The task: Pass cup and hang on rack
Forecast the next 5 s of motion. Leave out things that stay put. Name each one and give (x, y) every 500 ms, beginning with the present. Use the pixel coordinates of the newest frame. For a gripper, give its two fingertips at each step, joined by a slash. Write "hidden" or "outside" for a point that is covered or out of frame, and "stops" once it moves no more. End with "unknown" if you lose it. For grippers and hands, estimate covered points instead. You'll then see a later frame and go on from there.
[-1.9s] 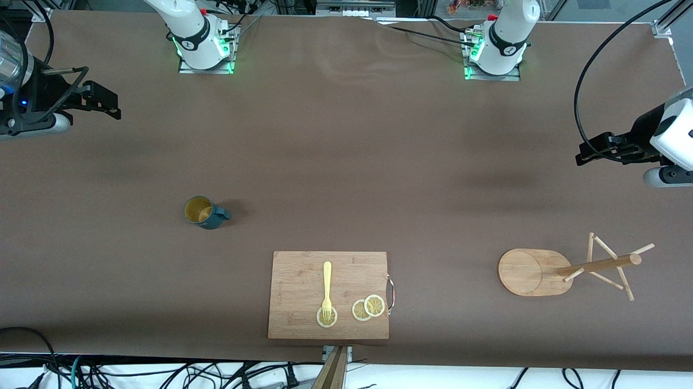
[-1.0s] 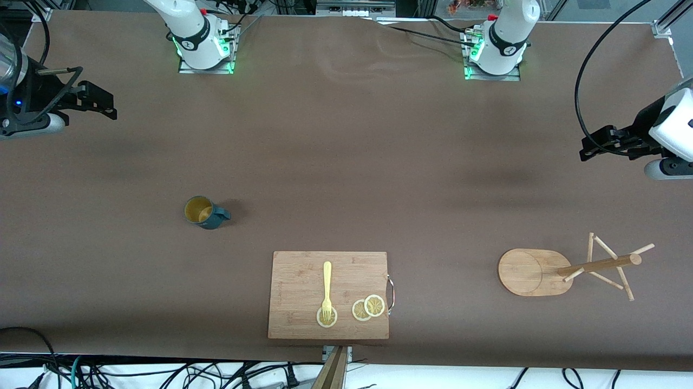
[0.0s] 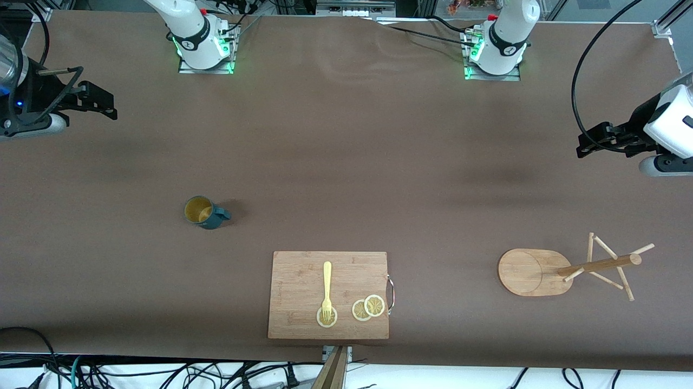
teal mug with yellow interior: (206, 213) (206, 213) (206, 213) (206, 213) (206, 213) (206, 213) (207, 211) (209, 210) (210, 209) (244, 204) (299, 191)
robot's right gripper: (70, 122)/(114, 116) (70, 122)/(114, 116) (71, 123)/(114, 117) (87, 142)/(128, 137) (127, 175)/(162, 171) (152, 205)/(183, 200) (165, 211)/(193, 207) (179, 212)/(195, 210) (192, 211)/(193, 211) (213, 210)/(215, 210) (277, 190)/(278, 190)

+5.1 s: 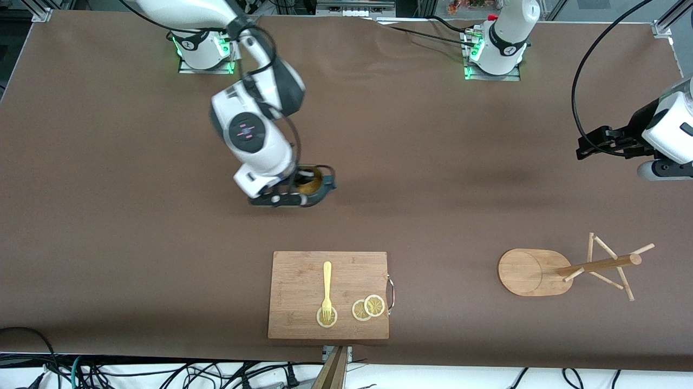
teal mug with yellow interior: (314, 186) (382, 164) (403, 149) stops
robot's left gripper: (580, 155)/(623, 153) (579, 155)/(622, 154) (580, 156)/(622, 154) (575, 155)/(618, 154) (549, 149)/(589, 161) (536, 139)/(563, 164) (499, 139)/(508, 171) (475, 133)/(474, 165) (456, 135)/(457, 163) (439, 139)/(441, 165) (422, 141)/(424, 167)
robot's right gripper: (293, 185)/(294, 185) (363, 162)/(365, 162) (391, 146)/(393, 146) (389, 149)/(392, 150) (381, 150)/(395, 152) (358, 142)/(389, 147) (253, 174)/(288, 183) (165, 165)/(201, 173) (102, 148)/(141, 151) (81, 146)/(122, 145) (77, 133)/(118, 132)

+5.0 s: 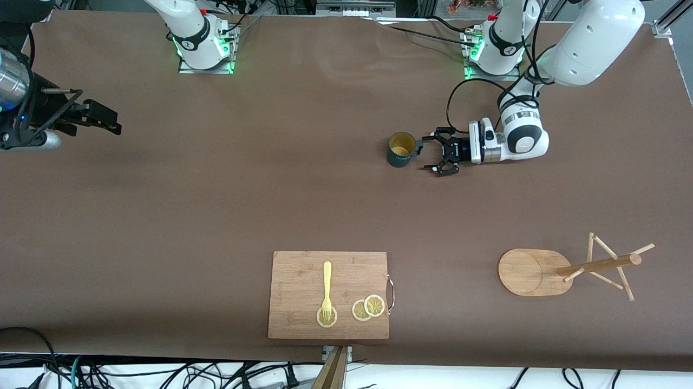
teal mug with yellow interior: (403, 150) (403, 150) (403, 150) (403, 151) (412, 159) (454, 166) (500, 170) (532, 176) (564, 183) (582, 195) (587, 211)
robot's left gripper: (422, 141)/(424, 167) (417, 140)/(419, 166) (415, 138)/(417, 164) (411, 144)/(411, 156) (416, 153)/(417, 159) (454, 156)/(455, 163) (518, 144)/(515, 150) (560, 148)/(554, 151) (583, 156)/(576, 158) (604, 176)/(595, 177) (603, 190)/(595, 191)

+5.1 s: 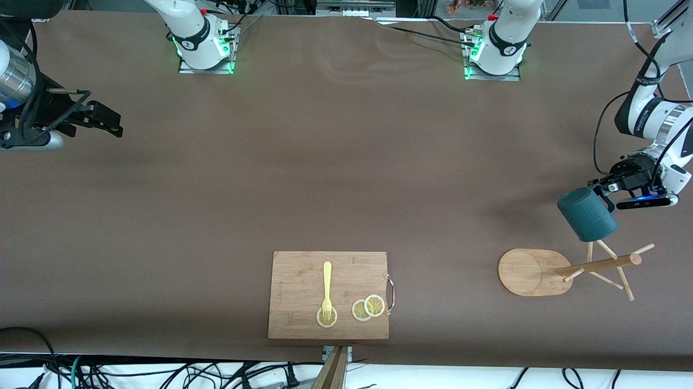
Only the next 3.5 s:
teal mug with yellow interior: (588, 214) (600, 230) (604, 240) (602, 241) (606, 237) stops
robot's left gripper: (600, 192)/(592, 193) (611, 208)/(602, 209) (614, 217)/(605, 218) (621, 219)/(604, 221) (636, 214)/(596, 219) (619, 191)/(590, 197) (617, 154)/(601, 161) (623, 135)/(635, 144)

